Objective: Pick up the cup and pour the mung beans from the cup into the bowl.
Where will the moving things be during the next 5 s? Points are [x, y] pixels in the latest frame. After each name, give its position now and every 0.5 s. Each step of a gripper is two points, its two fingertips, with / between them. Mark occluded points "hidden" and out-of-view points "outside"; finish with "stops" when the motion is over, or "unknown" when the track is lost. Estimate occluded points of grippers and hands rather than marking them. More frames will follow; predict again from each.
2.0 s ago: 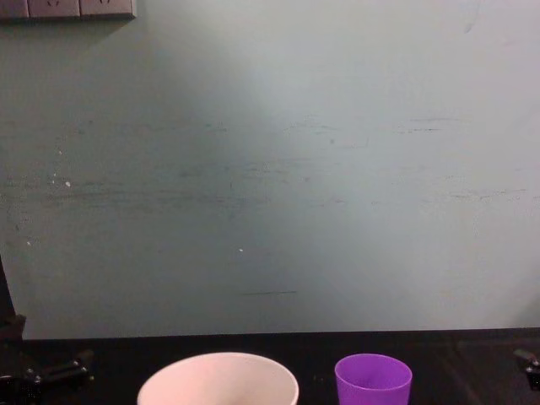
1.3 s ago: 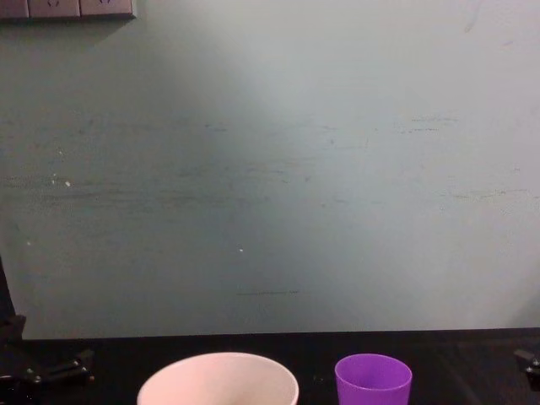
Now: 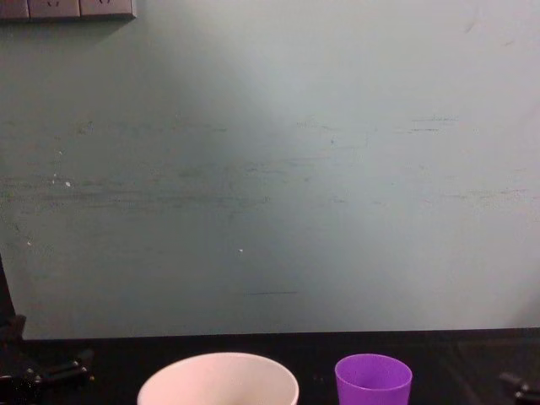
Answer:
purple plastic cup: [372, 400] [372, 400] [372, 400] [372, 399] [375, 385] [383, 329] [388, 296] stops
right gripper: [505, 381]/[538, 356] [413, 403]/[474, 381] [358, 403]/[419, 378] [344, 403]/[400, 381] [347, 384]/[402, 365] [355, 319]/[409, 302] [359, 280]/[414, 265] stops

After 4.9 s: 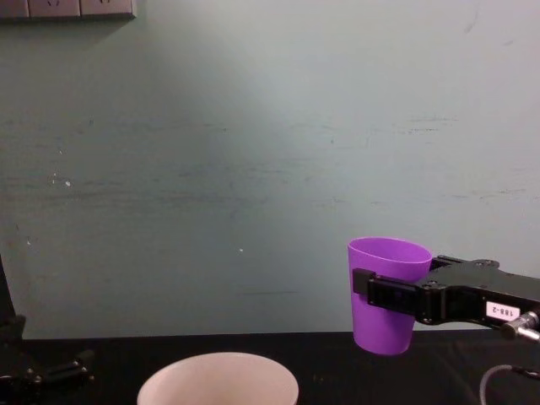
purple plastic cup: [387, 295] [387, 295] [387, 295] [387, 295] [381, 295] [348, 291] [316, 288] [272, 297] [264, 312] [265, 320] [263, 323]
right gripper: [359, 280]/[413, 264] [359, 280]/[413, 264] [359, 280]/[413, 264] [359, 280]/[413, 264] [352, 282]/[407, 263] [320, 289]/[373, 255] [288, 296]/[338, 247] [247, 322]/[283, 255] [247, 350]/[264, 278] [254, 358]/[251, 286] [255, 361]/[239, 292]

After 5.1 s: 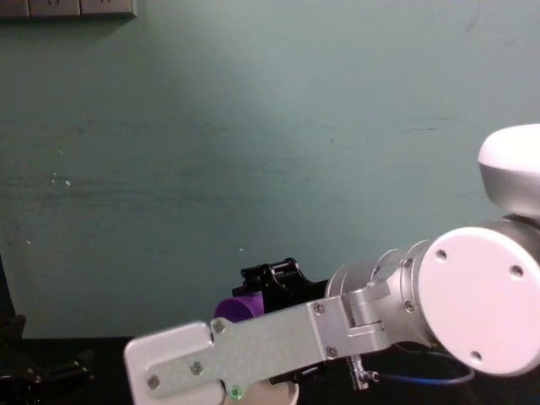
purple plastic cup: [262, 323] [259, 324] [258, 324] [257, 325] [257, 324] [256, 324] [254, 323] stops
mung beans: hidden hidden [251, 337] [250, 340] [246, 342] [243, 345] [240, 348] [237, 351] stops
right gripper: [255, 362]/[237, 293] [254, 364]/[231, 297] [254, 364]/[230, 298] [255, 364]/[229, 299] [255, 363]/[230, 297] [255, 362]/[228, 297] [254, 361]/[224, 296] [253, 360]/[221, 296] stops

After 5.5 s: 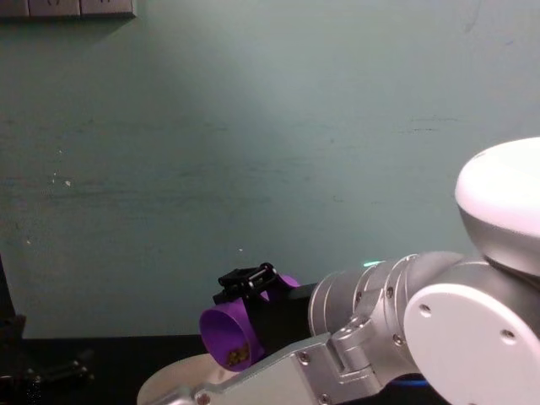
purple plastic cup: [251, 322] [244, 320] [237, 317] [272, 248] [307, 210] [329, 243] [347, 269] [355, 282] [378, 336] [376, 367] [376, 383]
mung beans: [238, 355] [225, 371] hidden hidden hidden hidden hidden hidden hidden hidden hidden
right gripper: [256, 359]/[219, 298] [254, 360]/[203, 309] [251, 358]/[194, 313] [265, 284]/[260, 226] [283, 235]/[322, 174] [300, 250]/[349, 208] [314, 262]/[372, 236] [322, 274]/[379, 249] [348, 327]/[405, 305] [347, 361]/[402, 340] [347, 374]/[403, 353]

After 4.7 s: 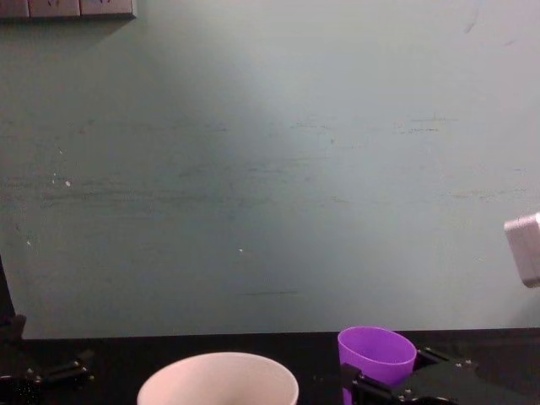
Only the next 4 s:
purple plastic cup: [375, 380] [376, 388] [375, 399] stops
right gripper: [346, 375]/[402, 354] [347, 367]/[406, 345] [347, 348]/[413, 326] [381, 267]/[448, 245] [440, 297]/[506, 270] [453, 362]/[519, 336] [453, 371]/[520, 347] stops

